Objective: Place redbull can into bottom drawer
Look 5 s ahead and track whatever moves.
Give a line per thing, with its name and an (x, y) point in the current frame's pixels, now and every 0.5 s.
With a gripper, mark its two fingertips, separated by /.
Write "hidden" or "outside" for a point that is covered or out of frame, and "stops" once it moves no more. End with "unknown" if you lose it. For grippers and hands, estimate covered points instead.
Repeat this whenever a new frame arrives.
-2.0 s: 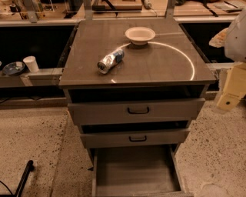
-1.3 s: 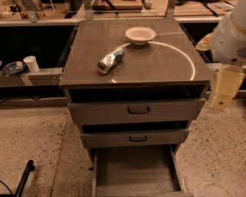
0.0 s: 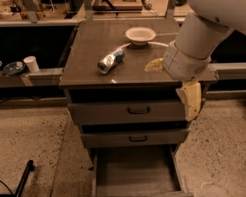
yellow two-finger gripper: (145, 70)/(188, 120) (131, 69)/(180, 112) (116, 64)/(170, 100) (98, 63)/(154, 89) (83, 62)/(140, 80) (80, 59)/(134, 79) (80, 58)/(132, 78) (85, 51)/(133, 73) (88, 48)/(133, 69) (91, 46)/(134, 67) (92, 47)/(135, 68)

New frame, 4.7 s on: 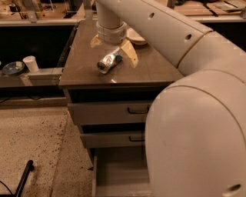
silver and blue Red Bull can: (111, 61) (111, 61) (111, 61) (111, 61) (111, 61) (111, 61) (111, 61) (111, 61) (110, 61) (109, 61) (106, 64)
yellow two-finger gripper: (91, 47)/(134, 67) (92, 48)/(135, 68) (92, 48)/(134, 68) (91, 48)/(133, 69) (90, 48)/(132, 69) (90, 49)/(131, 70) (90, 51)/(131, 71) (93, 55)/(127, 72) (100, 60)/(119, 72) (100, 59)/(115, 70) (96, 61)/(111, 73)

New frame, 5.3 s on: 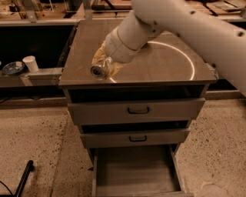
silver and blue Red Bull can: (103, 68) (106, 75) (107, 87) (115, 94) (121, 107) (120, 114) (120, 128) (121, 150) (122, 157) stops
yellow two-finger gripper: (93, 63)/(108, 77) (97, 69)/(108, 84) (99, 80)/(107, 98) (107, 86)/(113, 105) (113, 98)/(117, 118) (113, 105)/(116, 124) (113, 120)/(115, 139) (115, 144)/(116, 160) (116, 151)/(117, 167) (116, 151)/(117, 165) (116, 151)/(117, 164)

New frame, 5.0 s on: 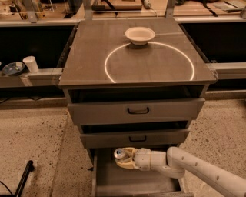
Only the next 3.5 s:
silver and blue Red Bull can: (121, 157) (122, 158) (121, 160) (119, 163) (116, 165) (117, 164) (117, 164) (119, 166)
yellow two-finger gripper: (116, 151)/(117, 164) (117, 153)/(118, 165) (116, 155)/(117, 167) (114, 157)/(114, 168) (113, 160)/(112, 170) (113, 159)/(113, 169) (113, 159)/(113, 169) (118, 153)/(114, 176)

